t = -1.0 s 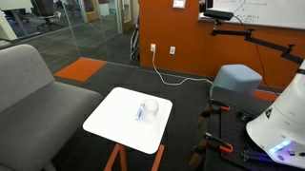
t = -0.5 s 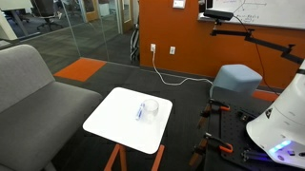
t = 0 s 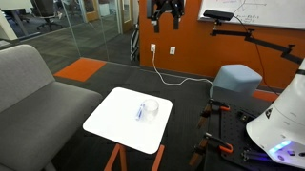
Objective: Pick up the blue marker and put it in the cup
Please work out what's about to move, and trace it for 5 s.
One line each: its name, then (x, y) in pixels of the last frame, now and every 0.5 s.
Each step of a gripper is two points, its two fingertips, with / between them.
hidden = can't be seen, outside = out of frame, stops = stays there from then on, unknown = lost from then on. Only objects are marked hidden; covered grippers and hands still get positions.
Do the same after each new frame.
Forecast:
blue marker: (140, 112) (140, 112) (140, 112) (140, 112) (140, 112) (140, 112) (140, 112) (140, 112) (141, 111) (138, 106) (141, 93)
gripper: (175, 29)/(158, 32) (153, 59)/(133, 60) (152, 81)/(134, 79) (151, 98)/(134, 97) (145, 93)/(129, 91) (147, 98)/(133, 97) (149, 106)/(136, 104) (147, 109)/(138, 108) (143, 109)/(140, 109) (141, 104)/(138, 103) (144, 91)/(141, 90)

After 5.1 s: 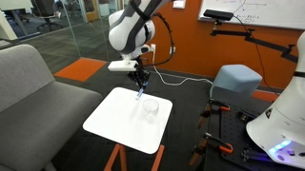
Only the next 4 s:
blue marker: (142, 91) (142, 80) (147, 78) (152, 80) (152, 86) (153, 91) (153, 95) (152, 99) (152, 107)
gripper: (144, 88)/(141, 88) (144, 77)/(142, 77) (149, 75)/(147, 75) (152, 79)/(152, 78) (151, 84)/(150, 82) (153, 91)/(152, 89) (154, 95)/(153, 94) (152, 99)/(152, 97) (151, 100)/(150, 96)

